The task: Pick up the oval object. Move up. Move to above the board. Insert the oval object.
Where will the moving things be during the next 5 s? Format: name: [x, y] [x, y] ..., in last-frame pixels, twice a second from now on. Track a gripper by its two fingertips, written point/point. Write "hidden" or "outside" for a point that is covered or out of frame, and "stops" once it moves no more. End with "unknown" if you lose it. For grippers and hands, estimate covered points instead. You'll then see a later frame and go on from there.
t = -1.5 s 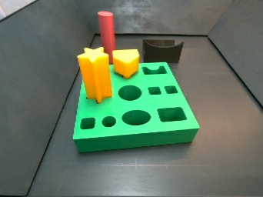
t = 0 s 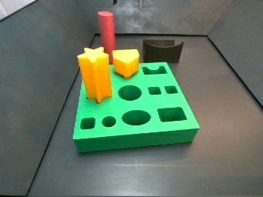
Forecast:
red oval peg: [108, 38] [108, 38] [108, 38] [108, 38] [107, 38] [105, 38] [104, 37] [103, 29] [102, 16] [100, 4] [102, 2]
gripper: [140, 9]/[117, 6] [135, 18]/[115, 14] [121, 24]/[104, 17] [115, 28]/[100, 21] [113, 32]/[98, 25] [107, 30]/[100, 27] [107, 28]/[100, 25] [106, 21]/[99, 18] [105, 7]/[97, 5] outside outside

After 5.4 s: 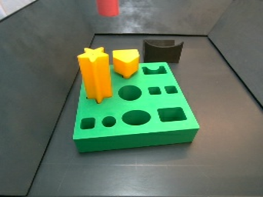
red oval peg: [108, 2] [121, 3] [129, 5] [130, 8] [131, 28] [131, 50] [137, 68] [138, 75] [138, 78] [138, 81] [138, 82]
gripper: outside outside outside outside [149, 3]/[120, 3] [146, 34]/[118, 34] [152, 57]/[125, 58] [151, 65]/[125, 66] [150, 70]/[126, 71] [153, 69]/[130, 70] [151, 73]/[126, 73]

